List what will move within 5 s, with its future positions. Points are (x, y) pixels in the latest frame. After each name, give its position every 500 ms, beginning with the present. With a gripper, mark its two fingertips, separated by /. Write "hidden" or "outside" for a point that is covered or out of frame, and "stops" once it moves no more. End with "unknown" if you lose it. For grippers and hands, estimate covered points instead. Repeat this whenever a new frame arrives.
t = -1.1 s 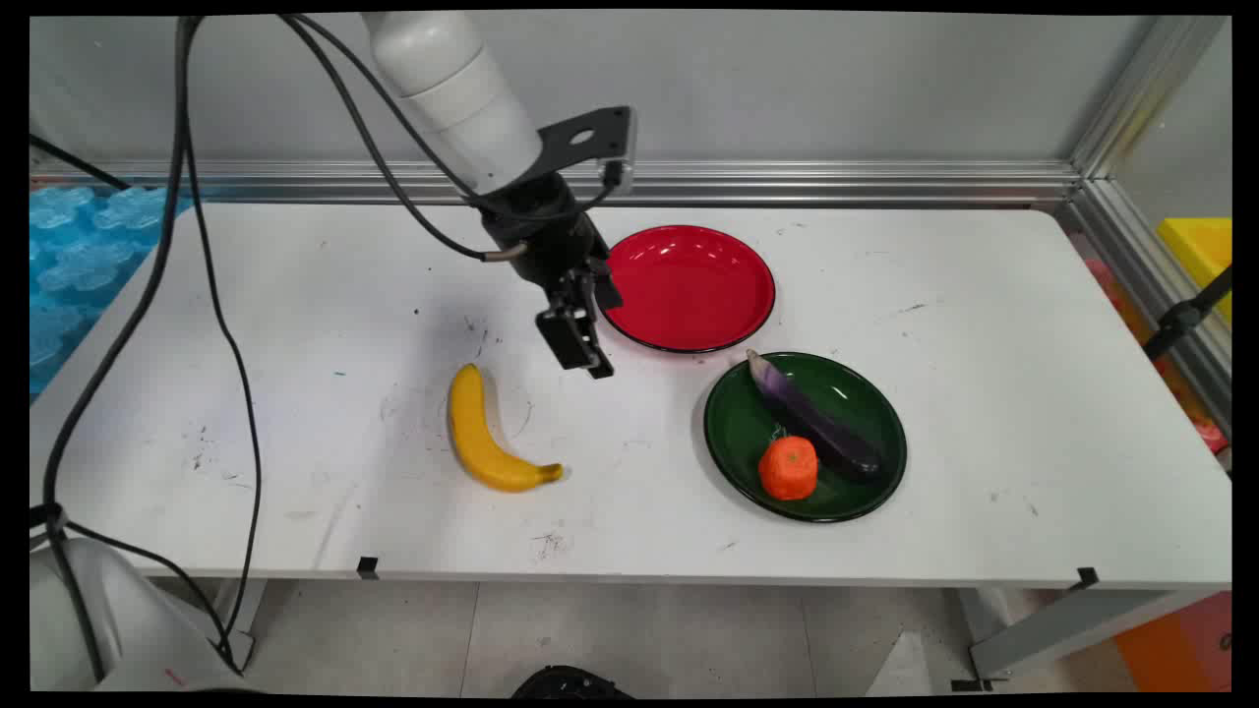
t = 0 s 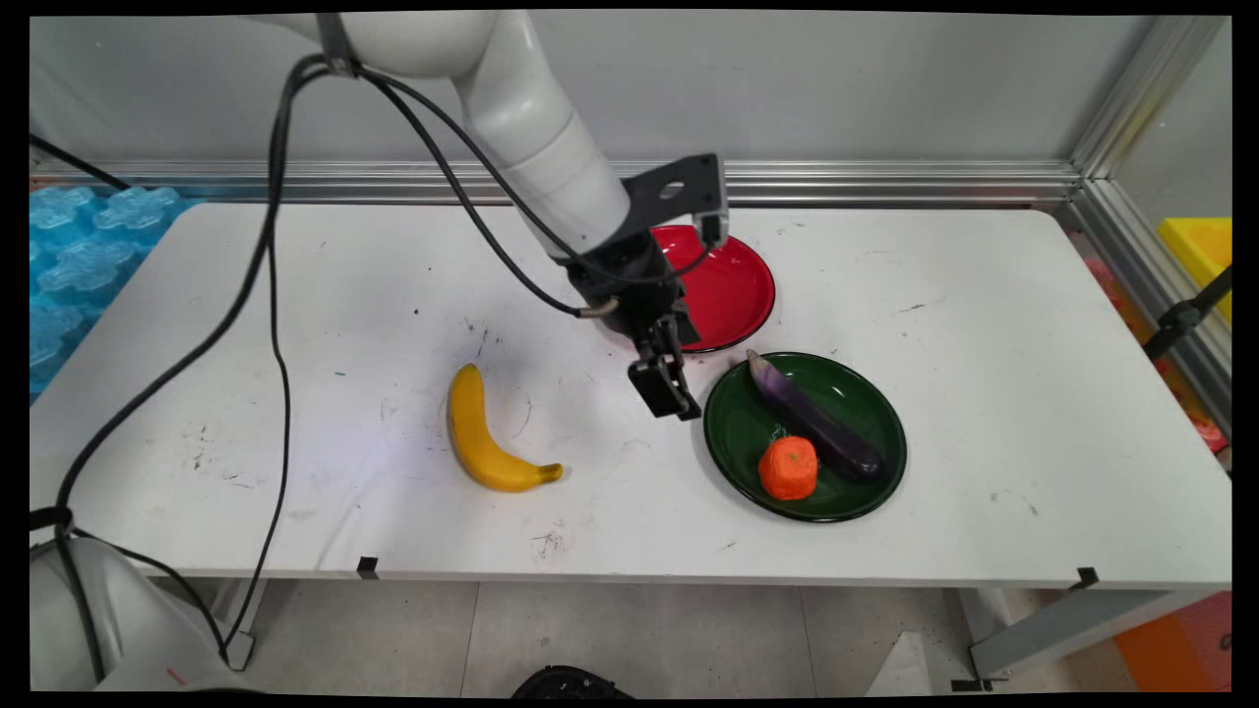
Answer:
orange fruit: (789, 468) (789, 468) (789, 468) (789, 468) (789, 467) (792, 461) (785, 451) (755, 395) (725, 351) (694, 308) (663, 265)
gripper: (690, 413)/(692, 340) (718, 440)/(719, 366) (745, 466)/(746, 392) (768, 487)/(768, 413) (783, 494)/(782, 425) (794, 481)/(790, 440) (784, 470)/(783, 429) (752, 413)/(753, 373) (721, 367)/(724, 330) (691, 322)/(694, 288) (661, 277)/(665, 246)

